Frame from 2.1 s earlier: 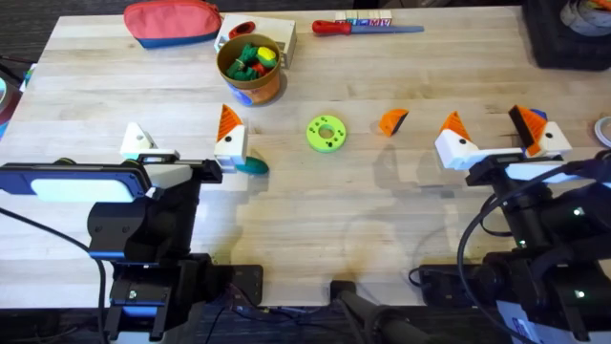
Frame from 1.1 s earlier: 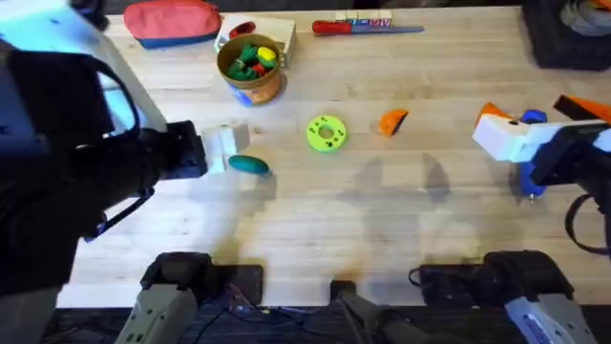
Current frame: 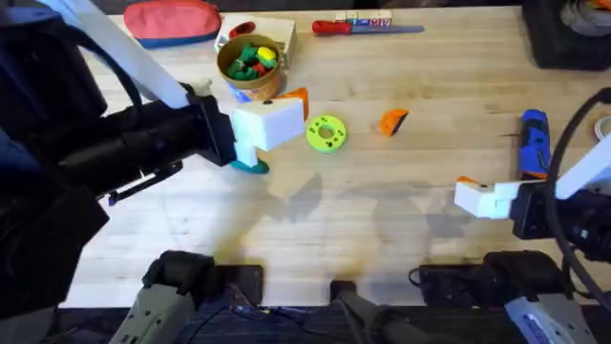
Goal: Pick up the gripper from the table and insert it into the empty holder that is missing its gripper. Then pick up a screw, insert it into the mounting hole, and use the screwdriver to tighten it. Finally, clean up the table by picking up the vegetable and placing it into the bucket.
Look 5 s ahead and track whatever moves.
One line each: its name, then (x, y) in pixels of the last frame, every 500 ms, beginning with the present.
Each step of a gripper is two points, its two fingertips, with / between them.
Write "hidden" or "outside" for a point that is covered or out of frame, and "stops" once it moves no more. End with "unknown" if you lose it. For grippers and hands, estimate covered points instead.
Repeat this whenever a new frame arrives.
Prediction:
left gripper: (209, 80)/(305, 88) (222, 56)/(322, 113) (233, 93)/(319, 136) (243, 129)/(317, 160) (243, 129)/(317, 160) (247, 131)/(319, 164) (253, 133)/(323, 171) (262, 137)/(329, 184) (270, 141)/(333, 196) stops
right gripper: (458, 179)/(523, 173) (458, 179)/(523, 173) (458, 179)/(523, 173) (458, 179)/(523, 173) (458, 179)/(523, 173) (446, 165)/(500, 153) (426, 142)/(462, 121) (403, 128)/(427, 102) (385, 128)/(406, 105) (386, 127)/(400, 109) (392, 121)/(399, 113)

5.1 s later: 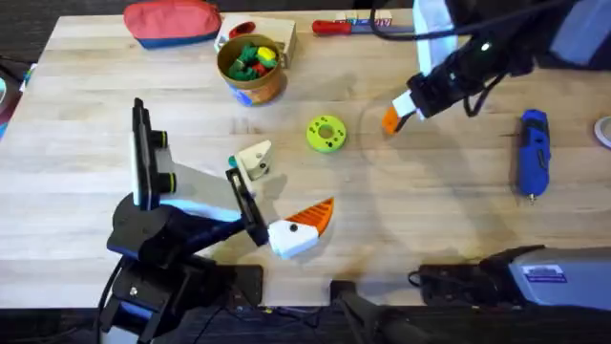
orange gripper finger: (395, 118) (442, 86) (338, 129) (297, 157) (292, 157) (281, 157) (270, 154) stops
left gripper: (270, 141)/(333, 197) (270, 141)/(333, 197) (270, 141)/(333, 197) (270, 141)/(333, 198) (269, 140)/(332, 196) (268, 139)/(331, 194) (262, 137)/(327, 185) (257, 134)/(324, 178) (264, 136)/(324, 178) (282, 141)/(325, 180) (294, 145)/(327, 184)
right gripper: (393, 119)/(399, 114) (438, 88)/(442, 81) (339, 124)/(342, 132) (304, 149)/(307, 159) (300, 147)/(303, 158) (285, 148)/(288, 159) (270, 142)/(274, 154) (265, 136)/(269, 149) (263, 135)/(269, 149) (260, 135)/(270, 153) (261, 132)/(274, 152)

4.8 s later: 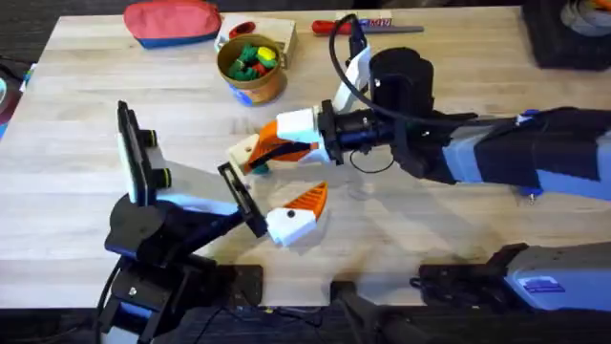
left gripper: (293, 144)/(326, 182) (297, 147)/(328, 187) (300, 150)/(331, 192) (304, 153)/(333, 197) stops
right gripper: (259, 135)/(271, 155) (265, 127)/(279, 148) (271, 119)/(287, 141) (277, 111)/(295, 134) (307, 101)/(332, 113) (318, 115)/(345, 114) (316, 145)/(342, 130) (321, 151)/(339, 136) (326, 148)/(334, 141) (324, 110)/(328, 107) (307, 89)/(311, 86)

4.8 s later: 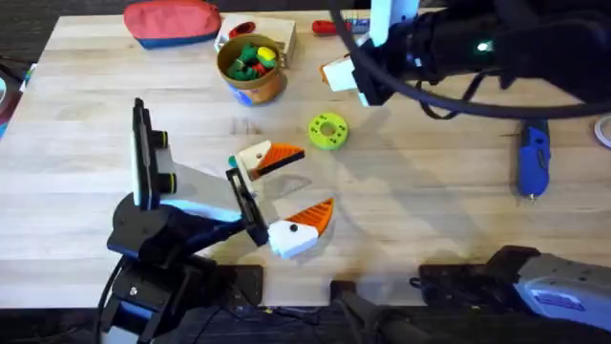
right gripper: (321, 74)/(325, 71) (287, 111)/(292, 108) (260, 142)/(265, 139) (256, 145)/(261, 142) (255, 148)/(260, 145) (254, 149)/(259, 147) (248, 155)/(263, 143) (263, 163)/(299, 129) (318, 161)/(372, 112) (420, 208)/(467, 165) (395, 222)/(434, 178)

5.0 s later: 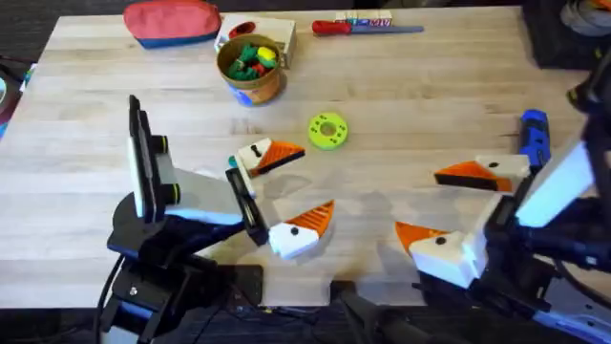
orange gripper finger: (276, 157) (291, 179) stops
small black screw: (256, 150) (270, 178) stops
blue electric screwdriver: (534, 155) (534, 155) (534, 155) (534, 155) (534, 155) (534, 155) (532, 155) (525, 156) (519, 145) (505, 103) (467, 66)
left gripper: (305, 152)/(334, 200) (318, 172)/(319, 175) stops
right gripper: (395, 222)/(434, 178) (384, 220)/(419, 172) (395, 166)/(445, 139) (463, 143)/(518, 134) (506, 128)/(567, 136) (506, 130)/(565, 138) (499, 136)/(550, 139) (505, 135)/(538, 140) (510, 120)/(539, 128) (510, 64)/(533, 72) (480, 17)/(500, 22)

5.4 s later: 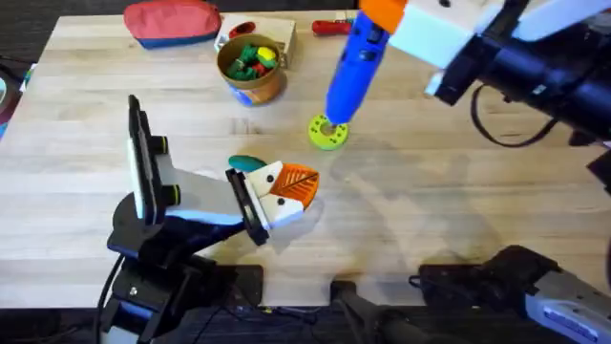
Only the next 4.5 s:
orange gripper finger: (291, 179) (291, 179) (291, 179) (291, 179) (291, 179) (291, 179) (291, 179) (291, 179) (289, 175) (277, 156)
small black screw: (270, 178) (270, 178) (270, 178) (270, 179) (270, 179) (270, 179) (270, 179) (270, 179) (268, 175) (259, 154)
blue electric screwdriver: (362, 53) (282, 72) (274, 76) (268, 79) (265, 81) (259, 53) (319, 55) (396, 67) hidden hidden
left gripper: (318, 172)/(319, 175) (318, 172)/(319, 175) (318, 172)/(319, 175) (318, 172)/(319, 175) (318, 172)/(319, 175) (318, 172)/(319, 175) (318, 172)/(319, 175) (318, 172)/(319, 175) (316, 168)/(321, 179) (305, 151)/(334, 201)
right gripper: (363, 8)/(386, 0) (259, 33)/(282, 11) (249, 42)/(272, 20) (240, 48)/(263, 26) (238, 54)/(260, 33) (232, 12)/(257, 7) (300, 35)/(323, 19) (388, 76)/(407, 42) (381, 113)/(388, 76) (372, 131)/(392, 81)

